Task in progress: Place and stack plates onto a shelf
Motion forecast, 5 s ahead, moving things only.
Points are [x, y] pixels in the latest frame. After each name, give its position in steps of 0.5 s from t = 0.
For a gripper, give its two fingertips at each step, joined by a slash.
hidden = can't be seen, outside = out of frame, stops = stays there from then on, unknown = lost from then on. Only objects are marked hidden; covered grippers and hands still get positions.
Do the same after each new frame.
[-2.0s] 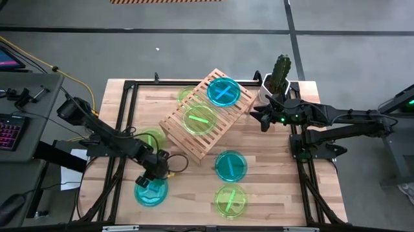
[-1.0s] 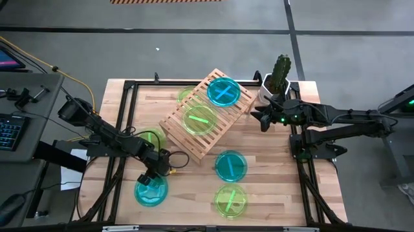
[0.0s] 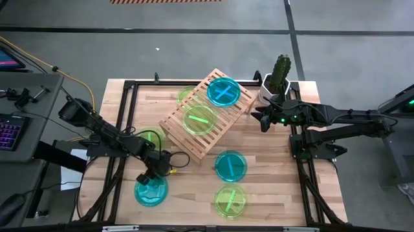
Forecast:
translucent blue plate: [151, 191] [151, 191] [155, 188] [199, 117] [222, 87] [226, 88] [228, 93] [227, 94] stops
robot's left gripper: [161, 176]/[157, 180] [160, 176]/[158, 179] [161, 171]/[161, 172] [192, 110]/[192, 110] [215, 70]/[215, 70] [215, 77]/[215, 77] [217, 80]/[217, 80] [216, 77]/[218, 80] [215, 74]/[217, 79] [189, 91]/[190, 97] [172, 93]/[175, 98]

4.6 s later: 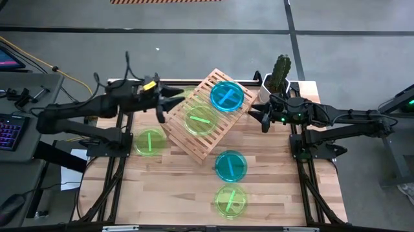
translucent green plate: [149, 142] [149, 142] [149, 142] [149, 142] [149, 142] [149, 142] [149, 143] [149, 146] [148, 150] [156, 146] [177, 133]
robot's left gripper: [184, 91]/[185, 97] [166, 97]/[170, 101] [147, 122]/[150, 125] [153, 120]/[154, 125] [153, 121]/[153, 125] [152, 128]/[152, 132] [151, 131]/[151, 131] [147, 131]/[147, 131] [145, 134]/[145, 134] [147, 132]/[147, 132] [164, 128]/[164, 128]

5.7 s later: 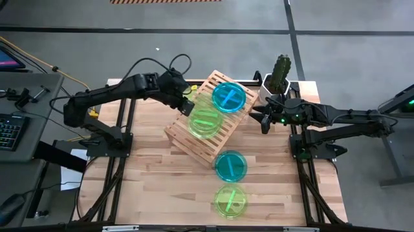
translucent green plate: [191, 99] [191, 99] [191, 99] [191, 99] [191, 99] [191, 99] [191, 99] [188, 90] [183, 76] [191, 92] [203, 115]
robot's left gripper: [190, 106]/[190, 106] [190, 110]/[190, 110] [188, 104]/[192, 107] [176, 70]/[181, 73] [164, 83]/[169, 82] [173, 91]/[177, 90] [177, 94]/[181, 93] [181, 99]/[181, 99] [171, 78]/[171, 78] [171, 76]/[171, 76] [188, 108]/[188, 108]
robot's right gripper: [249, 114]/[253, 109] [250, 114]/[253, 109] [250, 113]/[253, 108] [248, 109]/[252, 104] [245, 108]/[249, 105] [239, 111]/[244, 108] [239, 111]/[244, 108] [239, 111]/[244, 108] [239, 111]/[244, 108] [241, 111]/[245, 107] [252, 105]/[256, 100]

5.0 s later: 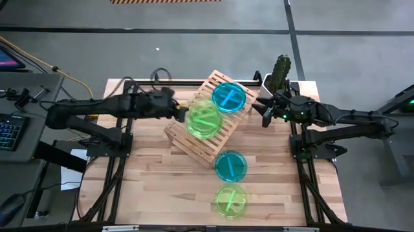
translucent green plate: [230, 200] [230, 200] [230, 200] [230, 200] [230, 200] [230, 200] [230, 200] [230, 200] [228, 202] [234, 195] [243, 185]
robot's left gripper: [188, 108]/[188, 108] [191, 109]/[191, 109] [190, 109]/[192, 110] [186, 102]/[191, 104] [187, 93]/[188, 97] [186, 90]/[187, 95] [187, 92]/[187, 97] [187, 92]/[187, 97] [187, 93]/[188, 98] [187, 94]/[188, 99] [185, 86]/[186, 91]
robot's right gripper: [252, 105]/[256, 100] [253, 107]/[257, 102] [253, 107]/[257, 103] [250, 109]/[252, 104] [252, 137]/[252, 134] [260, 154]/[261, 150] [254, 176]/[257, 173] [245, 192]/[250, 190] [239, 198]/[244, 196] [241, 195]/[241, 195] [254, 184]/[254, 184]

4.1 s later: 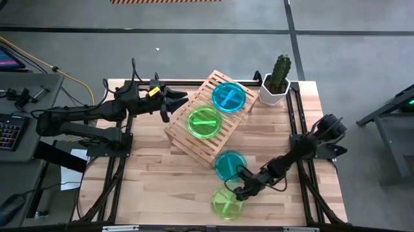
translucent green plate: [228, 202] [236, 193] [244, 183] [248, 170] [230, 140] [212, 115] [205, 119] stops
robot's left gripper: [187, 94]/[188, 98] [187, 93]/[188, 98] [185, 85]/[186, 90] [183, 82]/[185, 87] [183, 81]/[185, 85] [181, 78]/[183, 82] stops
robot's right gripper: [238, 199]/[242, 196] [242, 194]/[242, 194] [257, 179]/[257, 179] [268, 164]/[268, 164] [258, 146]/[258, 146] [231, 109]/[231, 109] [222, 113]/[222, 113] [222, 112]/[224, 112] [245, 131]/[248, 128] [260, 152]/[264, 146] [256, 159]/[260, 156]

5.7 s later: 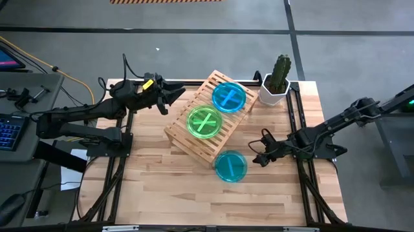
translucent blue plate: [231, 166] [231, 166] [231, 166] [231, 166] [231, 167] [230, 168] [248, 184] [232, 109] [230, 94] [229, 97] [229, 97]
robot's left gripper: [184, 84]/[185, 89] [187, 92]/[187, 97] [183, 99]/[182, 104] [176, 104]/[176, 107] [176, 103]/[176, 106] [176, 102]/[176, 105] [175, 100]/[176, 103] [175, 99]/[175, 102] stops
robot's right gripper: [253, 161]/[258, 158] [253, 163]/[257, 160] [252, 163]/[256, 160] [249, 161]/[254, 159] [240, 164]/[245, 163] [242, 163]/[243, 163] [257, 172]/[257, 172] [249, 97]/[249, 97] [246, 92]/[246, 92] [244, 94]/[244, 94] [241, 93]/[246, 94]

